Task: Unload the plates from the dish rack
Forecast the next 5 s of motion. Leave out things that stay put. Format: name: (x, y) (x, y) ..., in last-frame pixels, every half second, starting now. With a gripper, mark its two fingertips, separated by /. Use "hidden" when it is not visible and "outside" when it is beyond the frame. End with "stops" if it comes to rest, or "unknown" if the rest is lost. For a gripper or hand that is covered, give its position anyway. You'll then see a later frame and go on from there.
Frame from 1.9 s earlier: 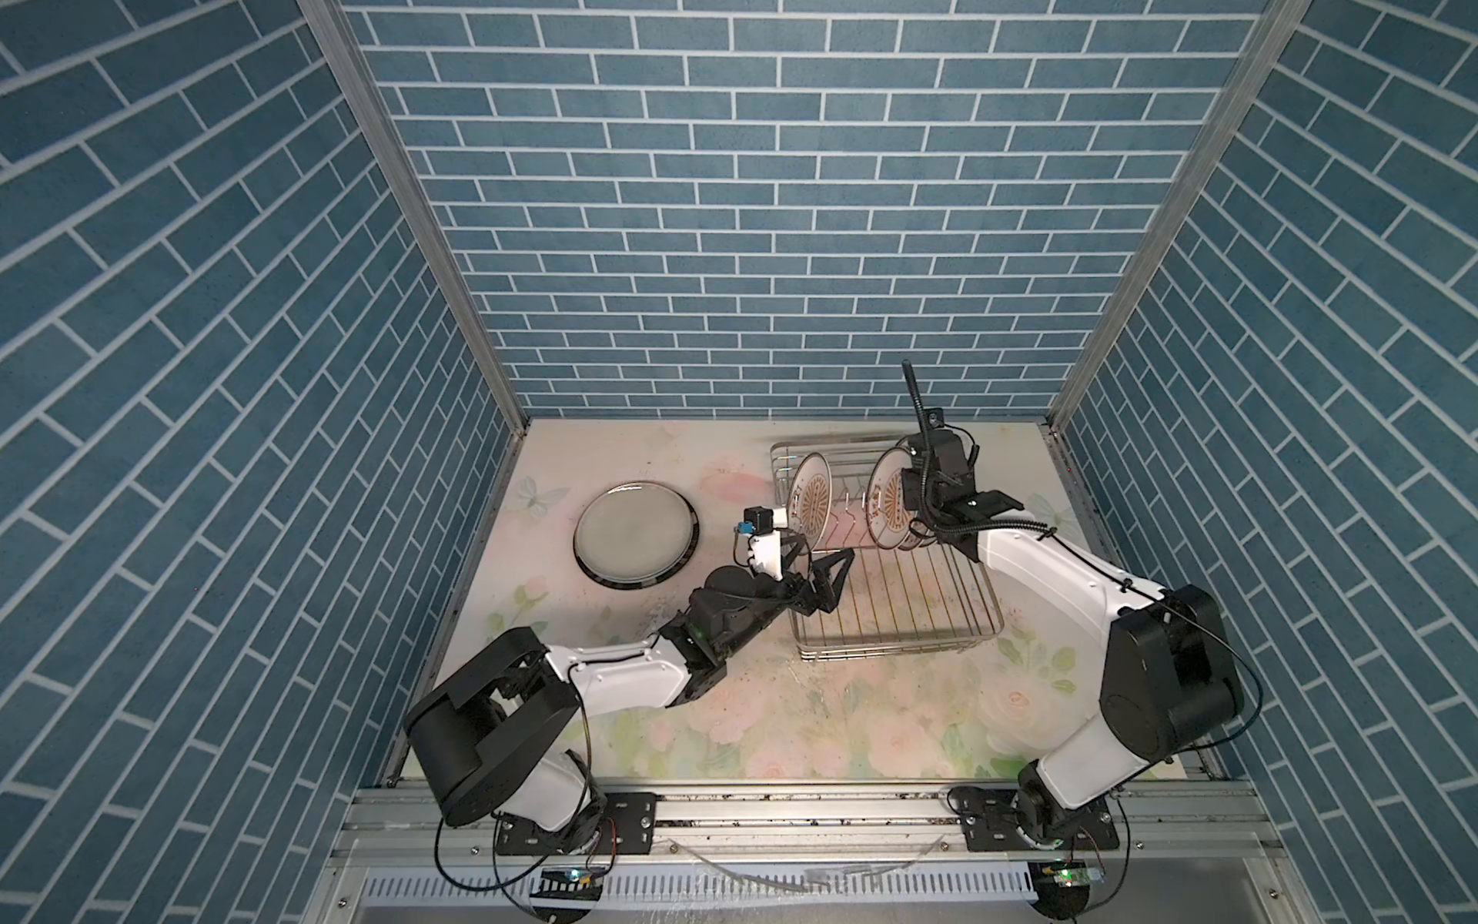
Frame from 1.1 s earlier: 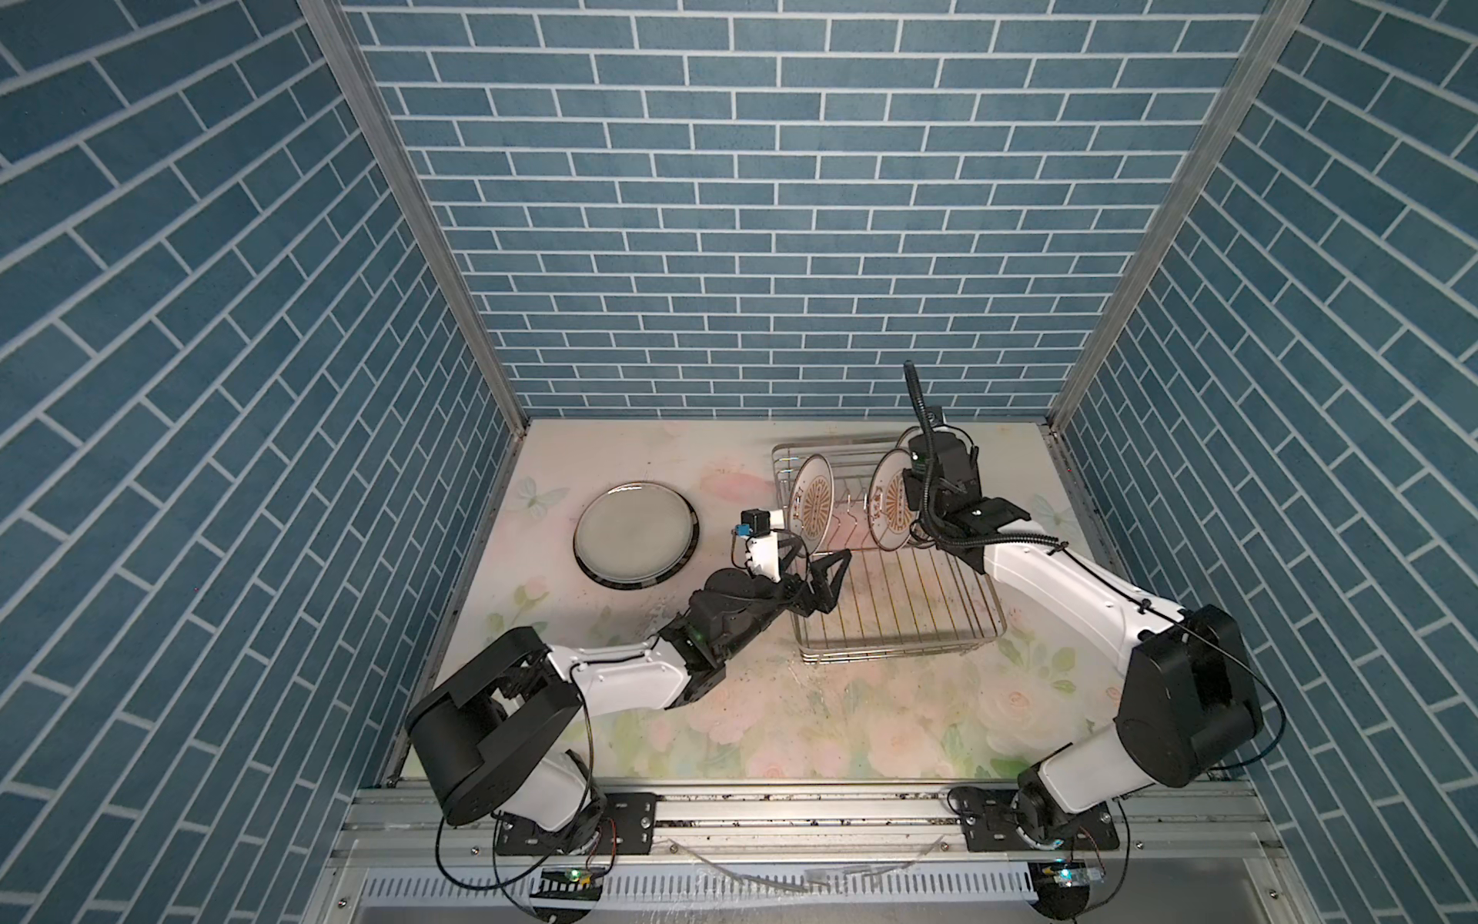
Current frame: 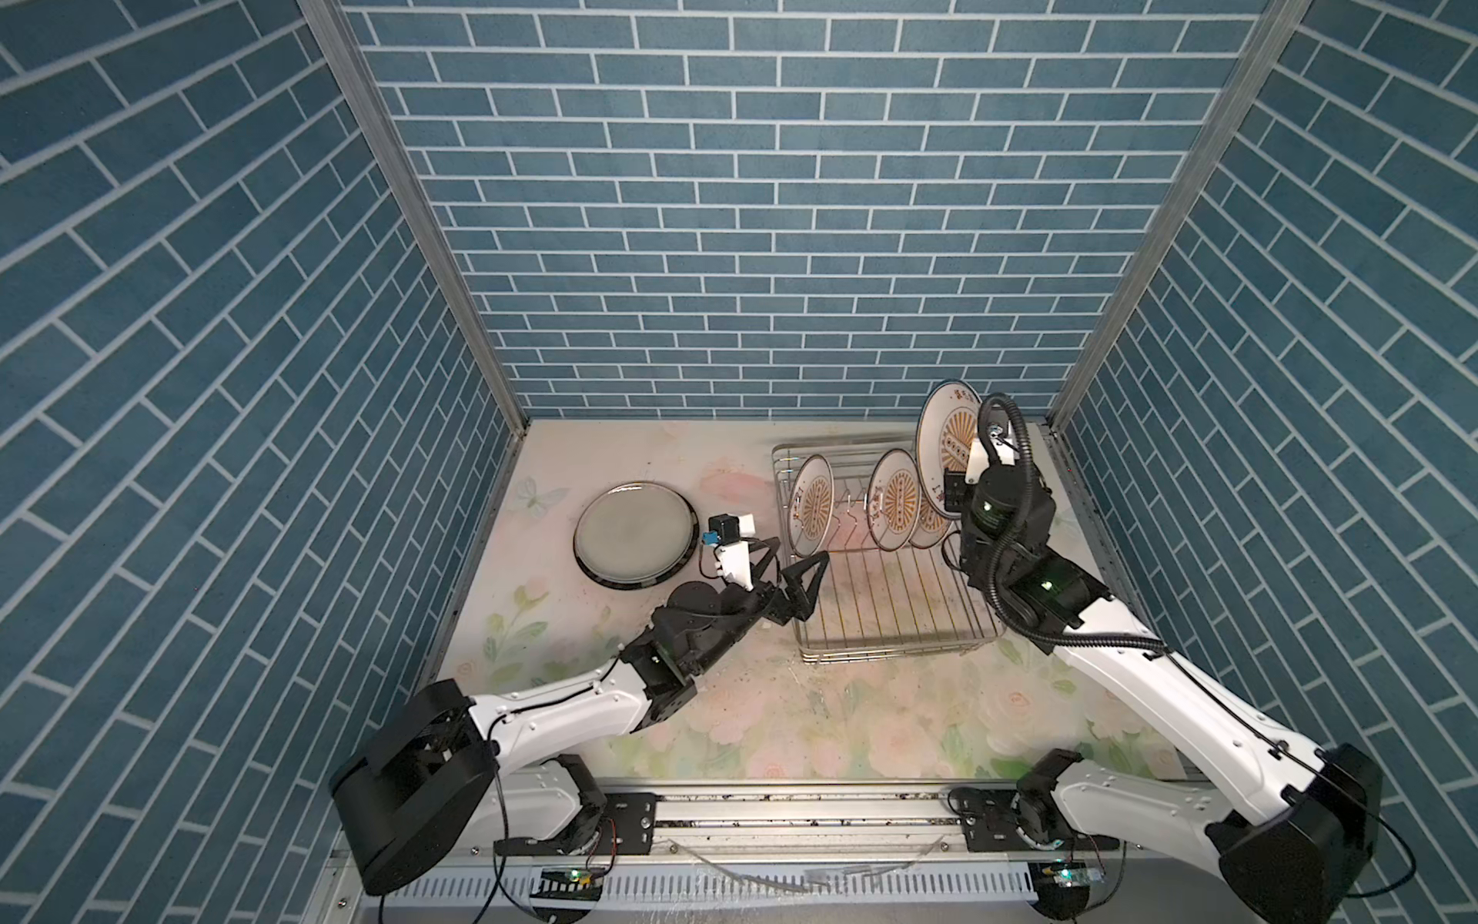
large white plate with orange sunburst: (952, 450) (938, 469) (887, 519) (854, 552) (852, 555) (849, 558) (849, 556) (848, 563) (821, 561) (760, 557) (709, 571)
robot's left gripper: (780, 541)/(826, 555) (781, 556)/(822, 581) (763, 574)/(803, 601) (785, 580)/(812, 600) (799, 585)/(810, 592) (797, 578)/(808, 584) (800, 572)/(803, 574) (805, 581)/(808, 582) (778, 581)/(781, 582) (724, 589)/(727, 588) (682, 610)/(684, 607)
robot's right gripper: (988, 440)/(995, 440) (989, 463)/(995, 463) (926, 511)/(930, 509) (913, 530)/(916, 528) (912, 531)/(915, 529) (908, 536)/(911, 533) (903, 530)/(906, 528) (885, 545)/(918, 521) (882, 548)/(918, 526) (850, 576)/(882, 540) (783, 605)/(818, 557)

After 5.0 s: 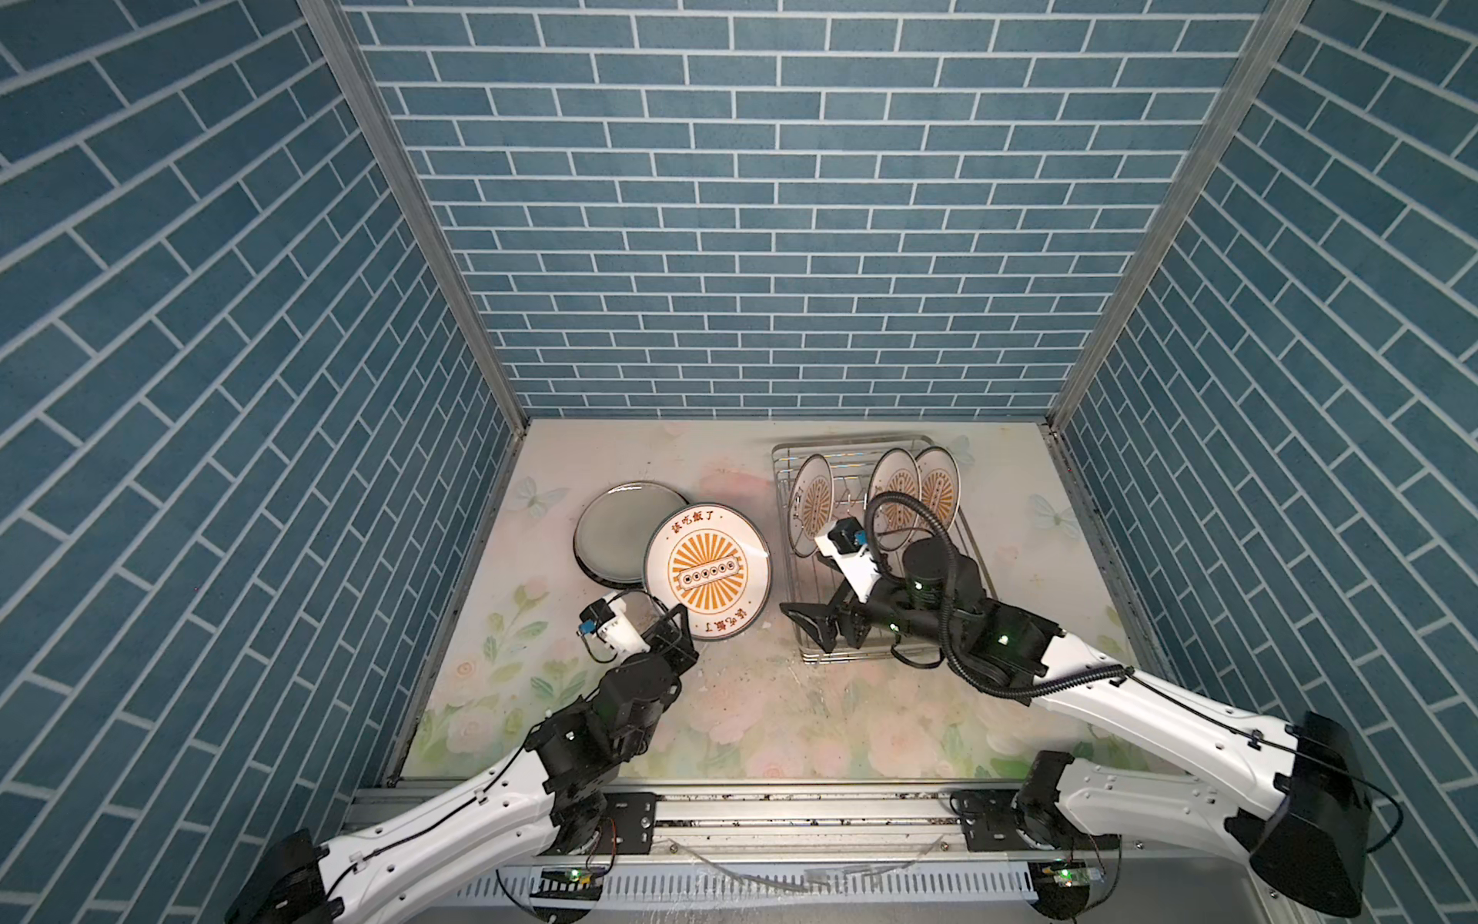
large white plate with orange sunburst: (709, 571) (702, 603) (712, 613) (719, 618) (722, 615) stops
robot's left gripper: (682, 610)/(684, 607) (677, 642)/(679, 638) (687, 654)/(689, 650) (696, 657)/(700, 648) (697, 660)/(703, 648) (701, 651)/(709, 632) (689, 657)/(702, 627) (668, 657)/(689, 619) (660, 633)/(694, 600) (695, 599)/(734, 594) (740, 573)/(778, 578)
robot's right gripper: (783, 605)/(818, 557) (731, 618)/(766, 568) (722, 613)/(759, 565) (722, 618)/(758, 570) (721, 630)/(754, 583) (718, 637)/(750, 590) (717, 631)/(750, 584) (720, 615)/(756, 567) (754, 569)/(801, 531) (816, 515)/(871, 500) (846, 481)/(893, 479)

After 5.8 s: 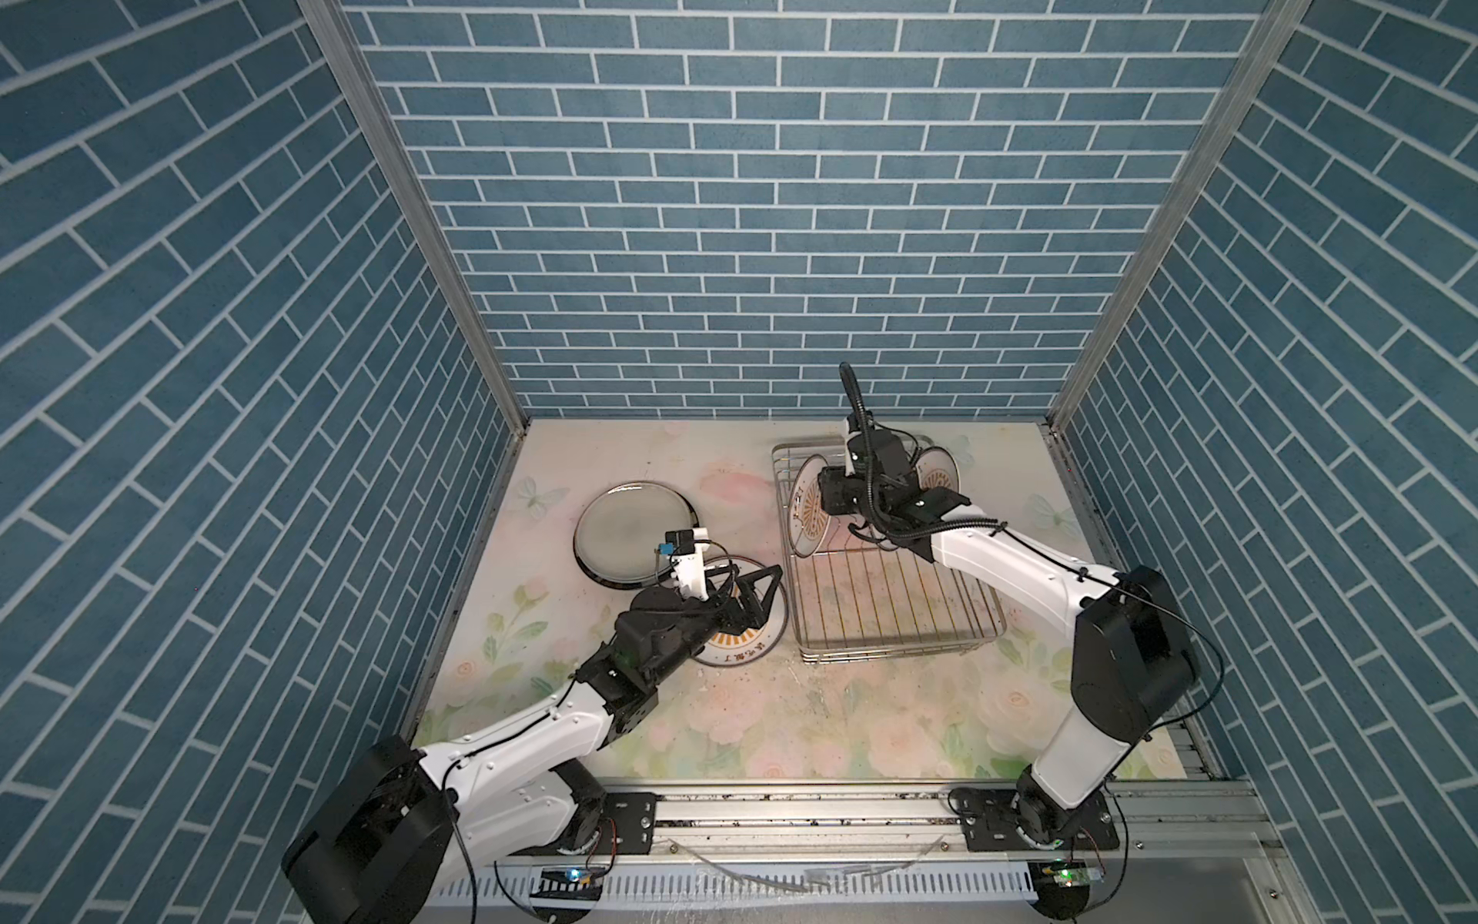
small white plate with orange sunburst: (811, 504) (811, 504) (811, 504) (811, 504) (811, 503) (815, 499) (829, 485) (844, 477) (864, 497) (852, 530) (843, 537)
robot's left gripper: (739, 568)/(780, 570) (738, 571)/(778, 573) (739, 575)/(780, 575) (738, 574)/(779, 575) (738, 573)/(779, 573) (738, 574)/(778, 574) (736, 577)/(777, 576) (735, 581)/(772, 585) (754, 575)/(786, 588) (784, 556)/(811, 573) (790, 558)/(805, 565)
robot's right gripper: (819, 478)/(850, 476) (824, 481)/(845, 479) (824, 476)/(839, 475) (828, 473)/(837, 472) (832, 472)/(837, 471) (835, 467)/(840, 466) (841, 448)/(846, 447) (867, 448)/(872, 446) (905, 468)/(910, 467) (904, 501)/(908, 500) (894, 506)/(897, 504)

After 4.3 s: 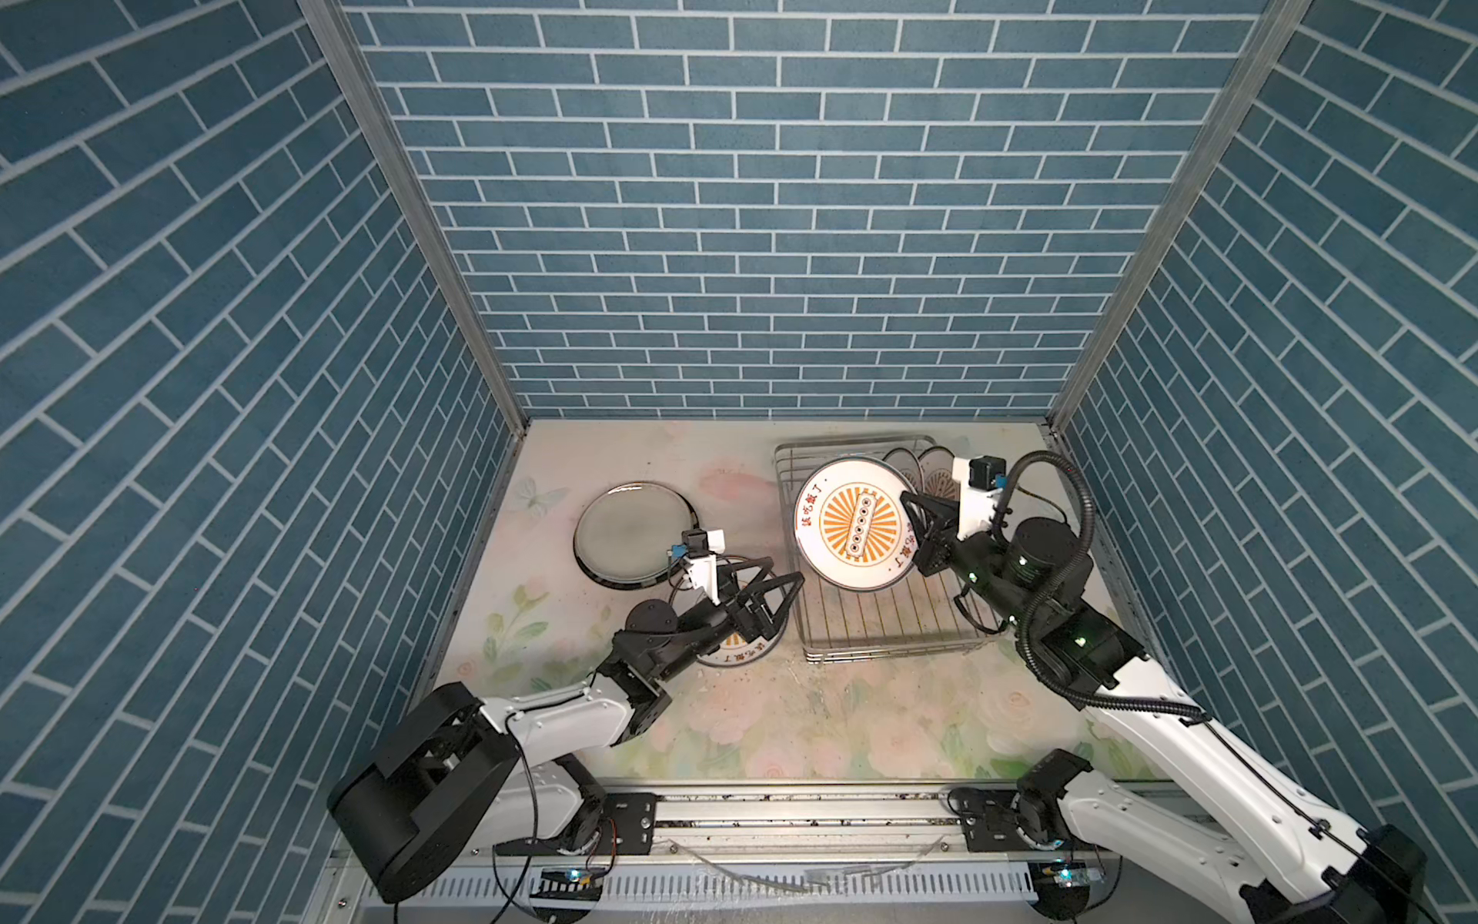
small white plate with orange sunburst: (857, 524) (847, 536) (839, 538) (834, 536) (832, 532) (829, 536) (822, 545) (792, 546) (736, 563) (708, 579) (713, 595)
robot's left gripper: (773, 561)/(802, 578) (787, 557)/(808, 569) (791, 558)/(799, 562) (791, 560)/(794, 560) (789, 555)/(791, 556) (787, 558)/(789, 558) (782, 565)/(784, 565) (756, 568)/(758, 568) (704, 592)/(706, 590) (681, 610)/(684, 607) (685, 624)/(687, 621)
robot's right gripper: (904, 494)/(908, 492) (901, 506)/(904, 504) (891, 507)/(894, 505) (881, 506)/(884, 505) (879, 503)/(883, 501) (871, 505)/(878, 502) (853, 508)/(887, 491) (842, 508)/(876, 488) (790, 535)/(826, 506) (757, 578)/(793, 536) (751, 584)/(787, 542)

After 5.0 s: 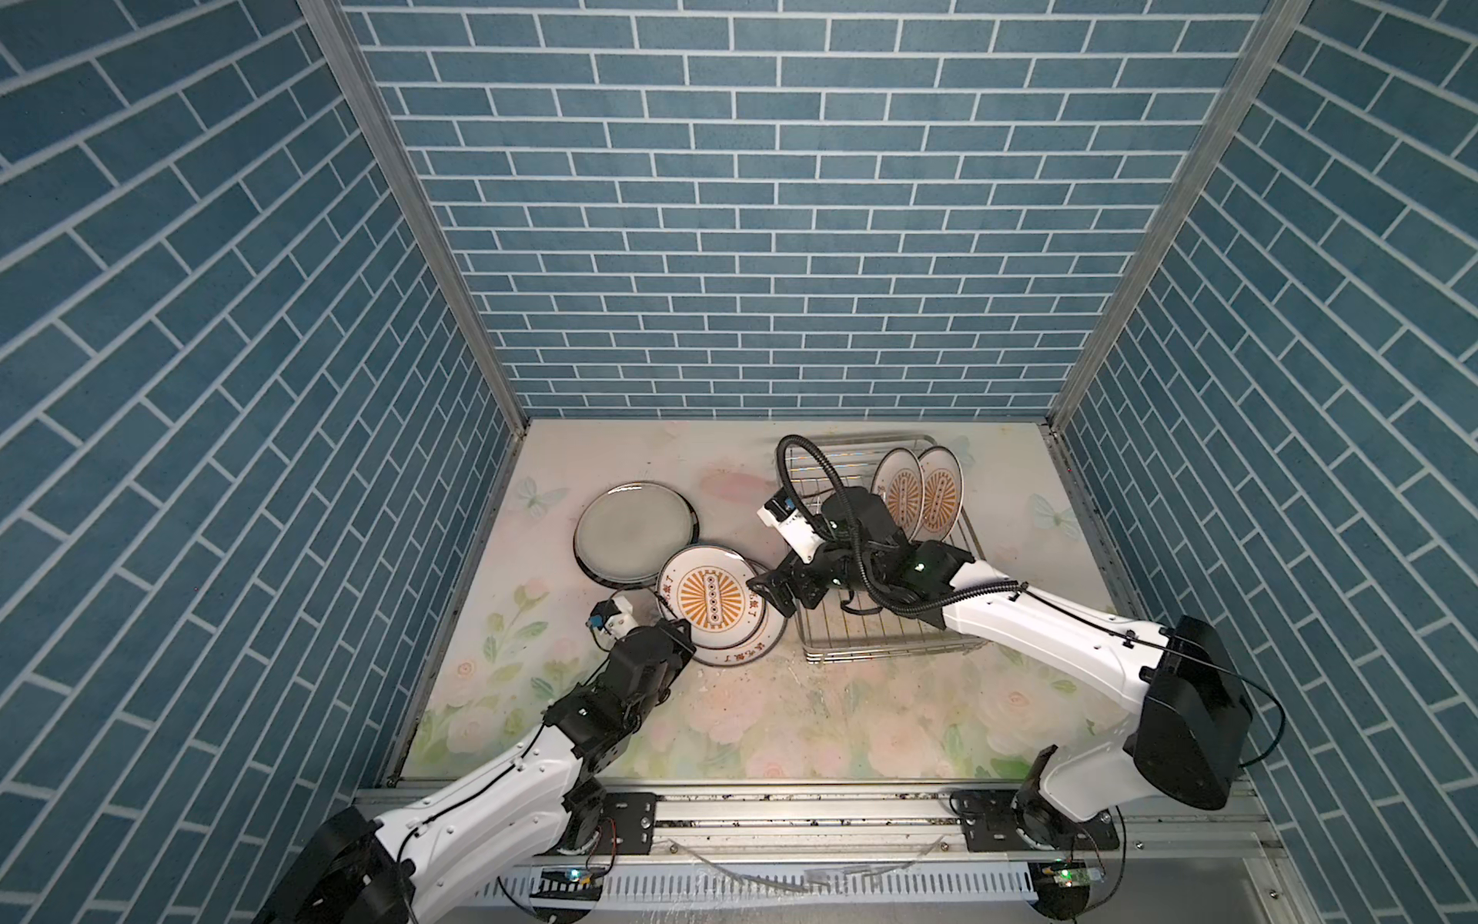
robot's left gripper: (685, 625)/(688, 622) (690, 635)/(692, 632) (692, 639)/(694, 636) (694, 641)/(699, 633) (698, 641)/(706, 628) (695, 642)/(709, 620) (689, 639)/(706, 614) (681, 639)/(699, 614) (674, 637)/(693, 612) (664, 629)/(690, 595) (673, 611)/(709, 583)
robot's right gripper: (749, 585)/(785, 542) (736, 603)/(769, 557) (735, 597)/(769, 552) (734, 598)/(768, 553) (733, 598)/(767, 554) (734, 597)/(768, 553) (735, 597)/(769, 552) (735, 596)/(770, 552) (735, 595)/(770, 551) (738, 588)/(775, 543) (765, 544)/(815, 508)

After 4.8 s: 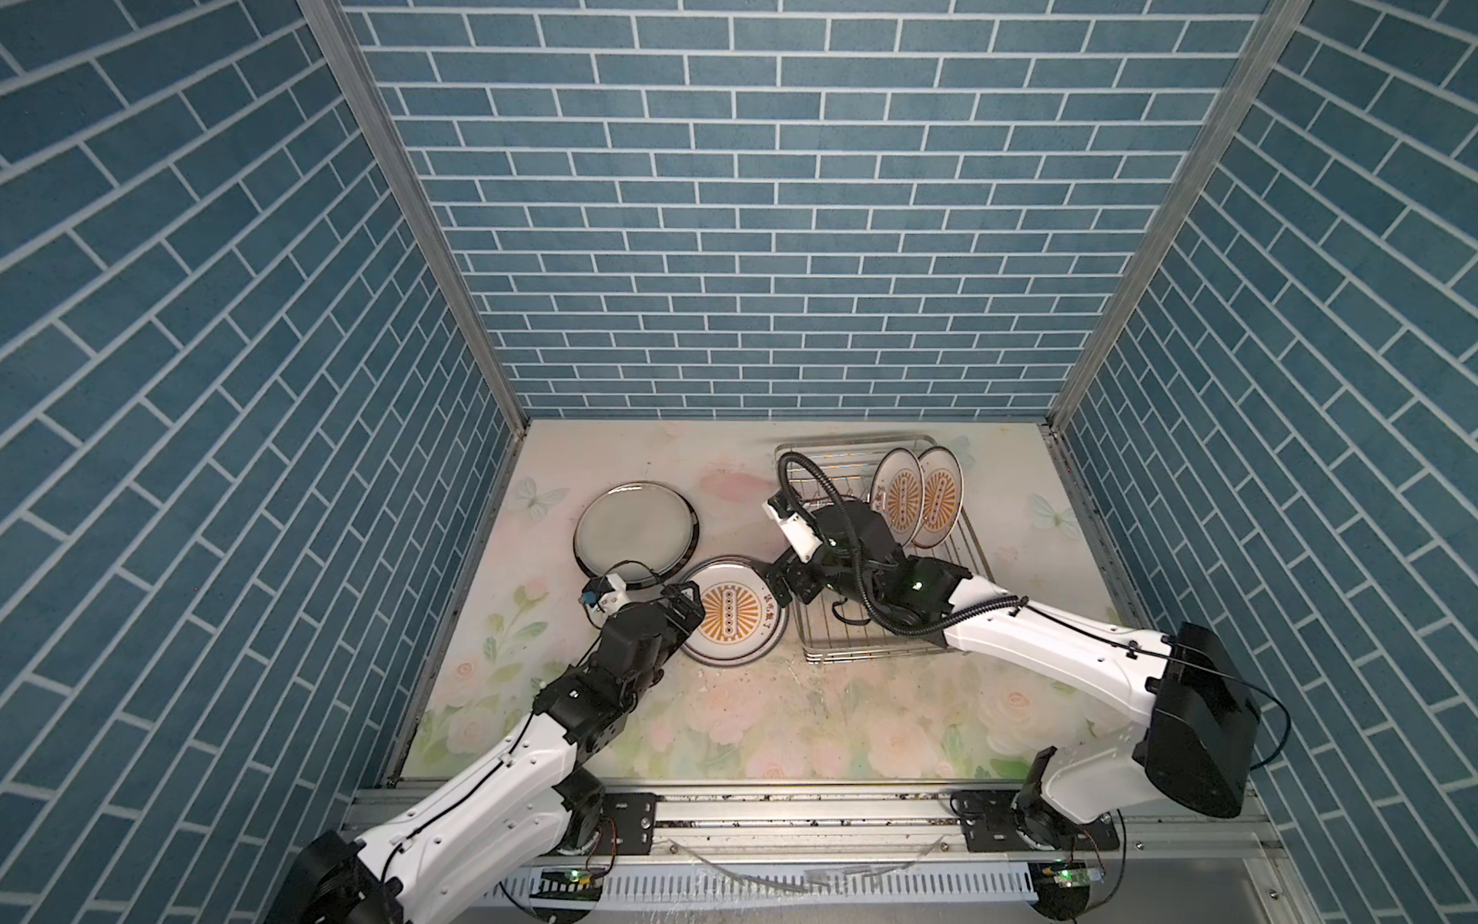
robot's left gripper: (660, 623)/(695, 585) (698, 592)/(734, 580) (743, 585)/(779, 592) (773, 581)/(808, 600) (786, 575)/(821, 595) (795, 565)/(831, 582) (796, 563)/(833, 577) (798, 565)/(835, 577) (795, 564)/(833, 575) stops
robot's right gripper: (754, 563)/(799, 520) (795, 520)/(849, 497) (851, 493)/(911, 481) (895, 476)/(945, 474) (902, 476)/(936, 475) (907, 479)/(932, 478) (909, 477)/(923, 477) stops

